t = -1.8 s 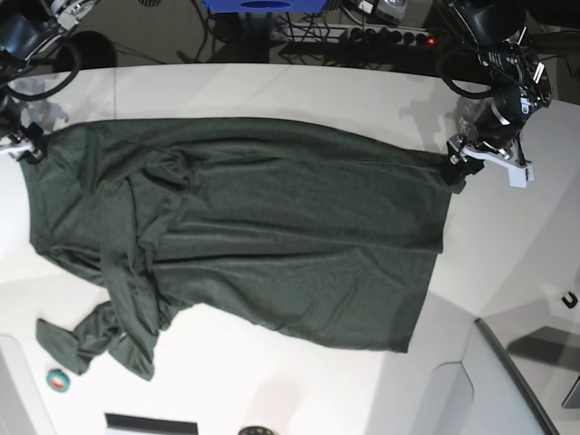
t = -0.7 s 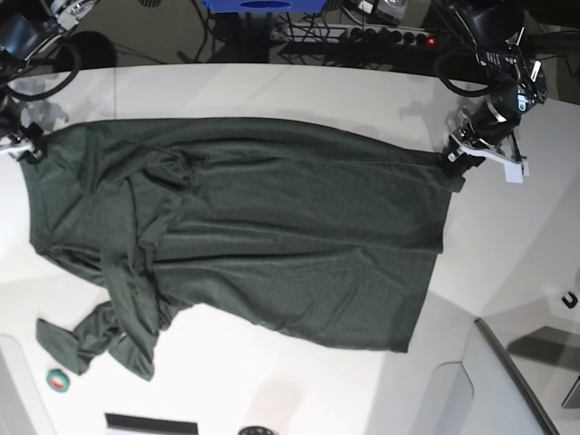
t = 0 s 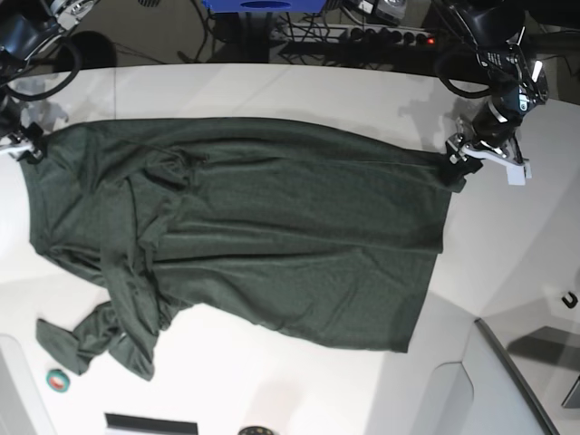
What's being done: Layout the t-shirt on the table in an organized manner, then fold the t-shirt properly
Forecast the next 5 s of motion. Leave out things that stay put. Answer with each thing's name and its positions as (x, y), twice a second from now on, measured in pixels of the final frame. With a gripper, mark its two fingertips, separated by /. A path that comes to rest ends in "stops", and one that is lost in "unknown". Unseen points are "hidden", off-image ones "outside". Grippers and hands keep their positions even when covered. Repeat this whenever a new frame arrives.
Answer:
dark green t-shirt: (236, 231) (236, 231) (236, 231) (236, 233) (237, 240) (238, 242) (240, 226) (242, 210) stops
robot's left gripper: (457, 162)/(443, 172) (457, 157)/(446, 165) (455, 156)/(448, 161) (454, 156)/(453, 157) (465, 166)/(464, 166) (478, 164)/(477, 164) (472, 119)/(470, 120) (468, 115)/(467, 116) (495, 120)/(470, 133) (490, 134)/(490, 134) (476, 112)/(476, 112)
robot's right gripper: (40, 164)/(31, 154) (40, 164)/(31, 154) (40, 164)/(31, 154) (40, 164)/(31, 154) (16, 176)/(15, 175) (8, 167)/(7, 167) (28, 136)/(27, 135) (32, 133)/(31, 131) (11, 147)/outside (21, 155)/(5, 144) (20, 155)/(5, 144)

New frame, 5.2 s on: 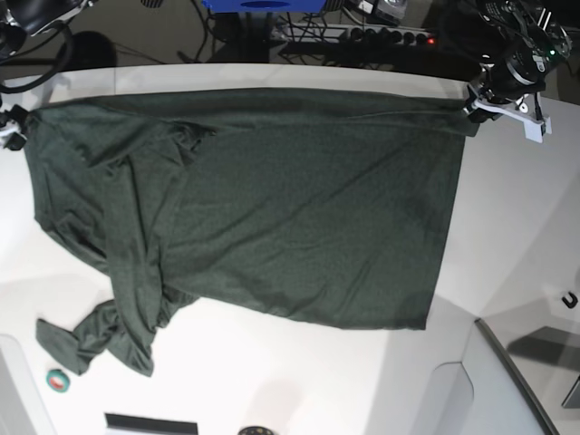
robot's left gripper: (479, 113)/(471, 118) (483, 111)/(466, 122) (475, 120)/(460, 132) (472, 125)/(467, 128) (468, 142)/(468, 142) (465, 154)/(464, 155) (457, 159)/(451, 164) (484, 146)/(477, 149) (490, 81)/(483, 83) (484, 97)/(460, 106) (478, 111)/(455, 121)
robot's right gripper: (20, 155)/(5, 144) (20, 155)/(5, 144) (20, 155)/(5, 144) (20, 155)/(5, 144) (20, 157)/(4, 146) (20, 157)/(4, 146) (20, 156)/(5, 145) (26, 162)/(7, 155) (52, 134)/(32, 125) (54, 129)/(34, 119) (54, 129)/(33, 119)

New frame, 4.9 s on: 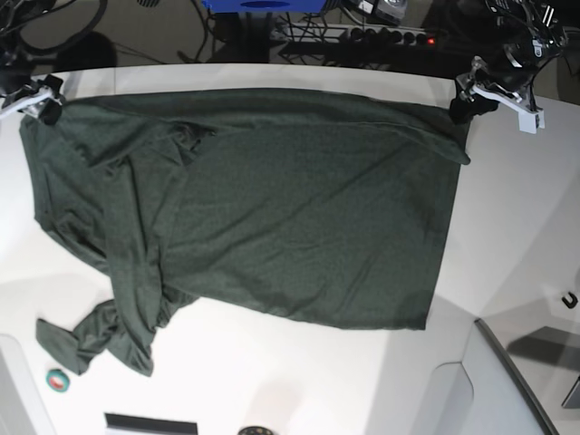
dark green t-shirt: (242, 209) (242, 209) (242, 209) (242, 209) (242, 209) (242, 209) (242, 209) (243, 198) (241, 205) (239, 186) (240, 184)
robot's left gripper: (479, 111)/(456, 120) (469, 123)/(454, 130) (458, 123)/(456, 123) (458, 123)/(457, 123) (458, 123)/(457, 123) (458, 123)/(457, 123) (458, 123)/(457, 123) (470, 120)/(468, 120) (494, 150)/(493, 151) (481, 114)/(479, 115) (474, 102)/(473, 102)
robot's right gripper: (54, 129)/(34, 119) (54, 129)/(33, 119) (36, 127)/(17, 115) (33, 116)/(21, 96) (37, 133)/(25, 112) (47, 132)/(34, 111) (63, 127)/(60, 123) (49, 119)/(48, 118) (21, 147)/(20, 146) (40, 115)/(39, 115) (41, 112)/(40, 111)

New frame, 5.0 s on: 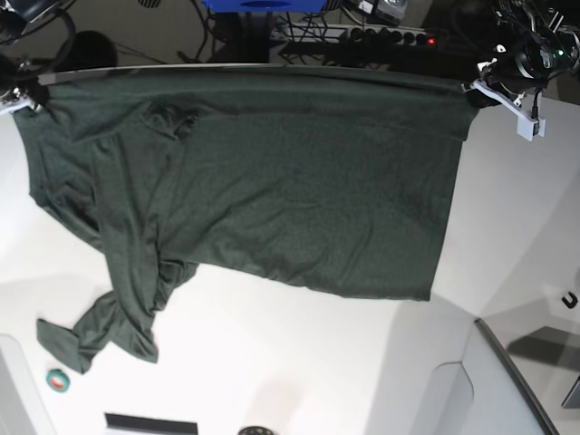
dark green t-shirt: (240, 184) (250, 180) (250, 180) (250, 180) (248, 184) (246, 191) (244, 198) stops
robot's left gripper: (474, 102)/(473, 102) (489, 89)/(478, 92) (506, 92)/(469, 101) (487, 186)/(487, 186) (420, 216)/(420, 216) (417, 237)/(417, 237) (442, 257)/(441, 257) (511, 179)/(511, 179) (527, 150)/(527, 150) (525, 150)/(524, 150) (518, 158)/(518, 158)
robot's right gripper: (41, 112)/(40, 111) (49, 119)/(35, 104) (35, 127)/(20, 113) (59, 200)/(50, 198) (77, 204)/(77, 204) (66, 231)/(66, 230) (60, 267)/(58, 267) (108, 280)/(88, 277) (128, 274)/(108, 271) (116, 281)/(114, 281) (131, 261)/(127, 262)

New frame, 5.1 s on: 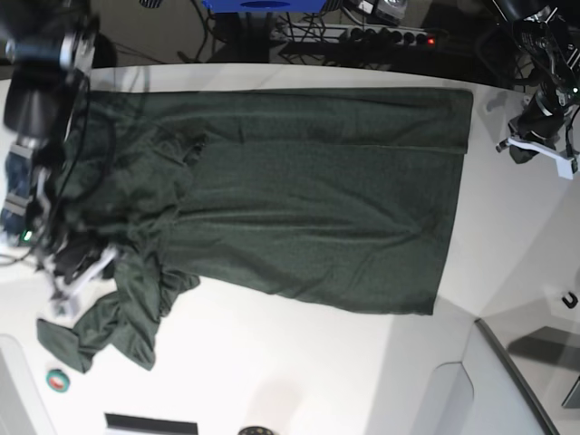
robot's left gripper: (517, 159)/(516, 159) (517, 152)/(517, 152) (517, 152)/(516, 152) (511, 143)/(511, 143) (512, 143)/(512, 143) (513, 143)/(513, 143) (511, 144)/(511, 144) (512, 147)/(512, 147) (512, 146)/(512, 147) (517, 135)/(517, 135) (522, 138)/(522, 138)
robot's right gripper: (117, 279)/(106, 278) (117, 287)/(98, 279) (116, 282)/(108, 279) (119, 274)/(113, 272) (117, 269)/(116, 269) (116, 270)/(115, 270) (139, 250)/(139, 250) (158, 170)/(158, 170) (193, 150)/(173, 156) (162, 243)/(145, 241) (144, 253)/(128, 250)

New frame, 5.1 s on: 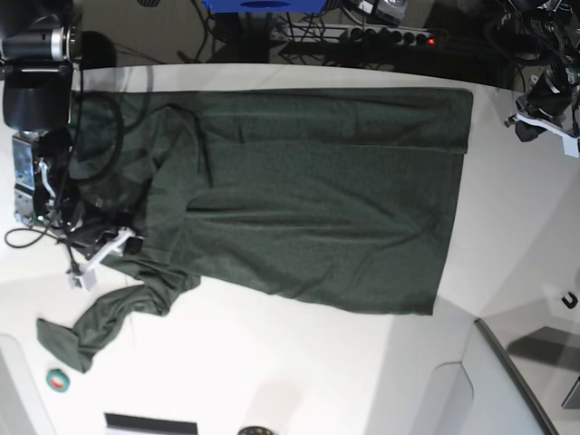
robot's right gripper: (141, 252)/(125, 249) (140, 244)/(124, 240) (138, 239)/(135, 239) (139, 253)/(136, 253) (142, 259)/(130, 257) (140, 252)/(133, 251) (147, 243)/(129, 239) (148, 242)/(146, 242) (160, 244)/(159, 244) (284, 195)/(282, 195) (344, 176)/(343, 176)

